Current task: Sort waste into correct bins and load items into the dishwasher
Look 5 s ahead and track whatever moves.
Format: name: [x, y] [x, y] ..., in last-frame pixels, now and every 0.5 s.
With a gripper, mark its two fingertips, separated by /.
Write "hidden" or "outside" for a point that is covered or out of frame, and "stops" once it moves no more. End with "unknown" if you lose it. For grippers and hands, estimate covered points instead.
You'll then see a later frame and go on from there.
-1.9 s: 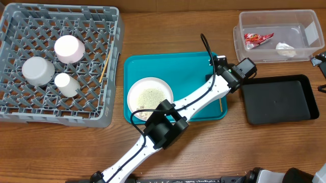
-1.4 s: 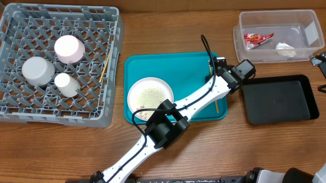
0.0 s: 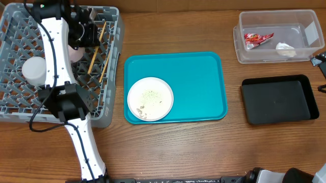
robot's left gripper: [100, 45]/[101, 45] [105, 46]/[110, 44] [104, 47]/[116, 43] [96, 37]/[117, 30] [110, 31]/[132, 26] [165, 46]/[189, 54] [168, 74]/[187, 76] [163, 78]/[178, 78] [94, 58]/[119, 47] [68, 60]/[92, 47] [67, 60]/[92, 47]
robot's right gripper: [318, 65]/outside [318, 65]/outside [318, 65]/outside [318, 65]/outside [318, 65]/outside [318, 65]/outside [318, 65]/outside [318, 65]/outside [318, 65]/outside [299, 51]/[316, 80] [189, 74]/[218, 78]

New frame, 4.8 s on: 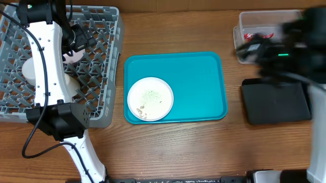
white plate: [150, 99] [150, 99] [150, 99] [150, 99] [150, 99] [155, 96] [176, 91] [189, 88] stops
rice and food scraps: [150, 101] [150, 101] [150, 101] [150, 101] [150, 100] [155, 98] [176, 93] [188, 90] stops
robot's right gripper: [226, 58]/[251, 73] [167, 83]/[191, 82] [164, 94]/[180, 93] [167, 98]/[179, 96] [171, 96]/[176, 95] [175, 96]/[175, 96] [199, 91]/[204, 90] [211, 85]/[218, 84] [145, 83]/[170, 79] [154, 96]/[169, 93] [159, 100]/[170, 98]

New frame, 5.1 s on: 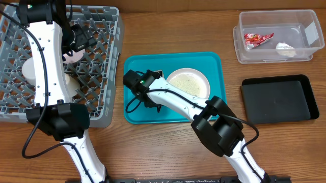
white plate: [187, 89] [186, 90] [186, 90] [191, 95] [203, 95] [224, 81] [250, 80] [273, 82] [283, 84] [294, 82] [300, 80]
rice and food scraps: [187, 90] [186, 91] [185, 91] [190, 96] [202, 95] [224, 81] [250, 81] [274, 85] [285, 89] [295, 93] [298, 98]
robot's right gripper: [160, 100]/[169, 98] [162, 98]/[168, 97] [163, 99]/[170, 97] [170, 100]/[170, 100] [181, 99]/[181, 99] [202, 76]/[202, 76] [242, 65]/[242, 65] [264, 62]/[264, 62] [275, 62]/[275, 63] [298, 59]/[298, 59] [300, 56]/[300, 56]

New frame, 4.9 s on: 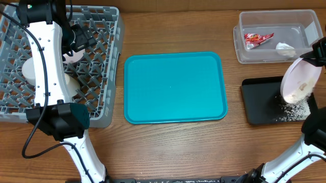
white plate: [301, 80] [296, 77] [289, 82] [285, 81] [287, 83] [287, 82] [286, 82] [284, 81] [285, 82] stops
rice and food scraps: [299, 98] [293, 98] [290, 99] [286, 101] stops
robot's right gripper: [301, 57]/[301, 57] [298, 55]/[298, 55] [290, 61]/[290, 61] [286, 61]/[286, 61] [288, 62]/[288, 62] [285, 61]/[285, 61] [289, 65]/[289, 65] [287, 63]/[287, 63] [289, 63]/[289, 63] [290, 57]/[290, 57] [291, 64]/[291, 64]

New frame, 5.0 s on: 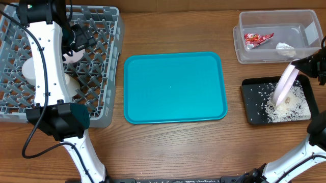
white plate: [286, 83] [255, 79] [224, 74] [186, 72] [145, 80] [147, 81] [147, 81] [147, 81] [147, 81] [146, 82] [142, 76]
robot's left gripper: [67, 60]/[92, 47] [67, 60]/[92, 47] [67, 60]/[92, 47] [67, 60]/[92, 47] [67, 60]/[92, 47] [67, 60]/[92, 47] [74, 54]/[96, 39] [136, 70]/[158, 65] [160, 88]/[174, 91] [163, 89]/[172, 91] [168, 80]/[168, 80]
robot's right gripper: [291, 64]/[291, 64] [289, 56]/[289, 56] [233, 50]/[233, 50] [165, 64]/[167, 64] [144, 85]/[149, 85] [229, 50]/[257, 61] [291, 49]/[315, 69] [297, 49]/[320, 70] stops

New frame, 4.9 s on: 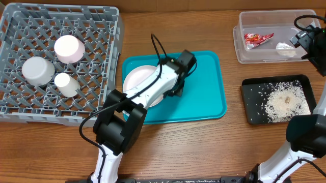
white plate: [145, 86] [129, 34] [118, 26] [111, 25] [111, 30] [111, 26] stops
robot's left gripper: [166, 89]/[166, 89] [146, 18]/[146, 18] [115, 0]/[115, 0] [111, 19]/[111, 19] [103, 27]/[117, 18] [91, 21]/[109, 10] [123, 57]/[149, 53] [116, 119]/[146, 119] [112, 122]/[141, 125] [126, 104]/[148, 120] [120, 111]/[142, 129]

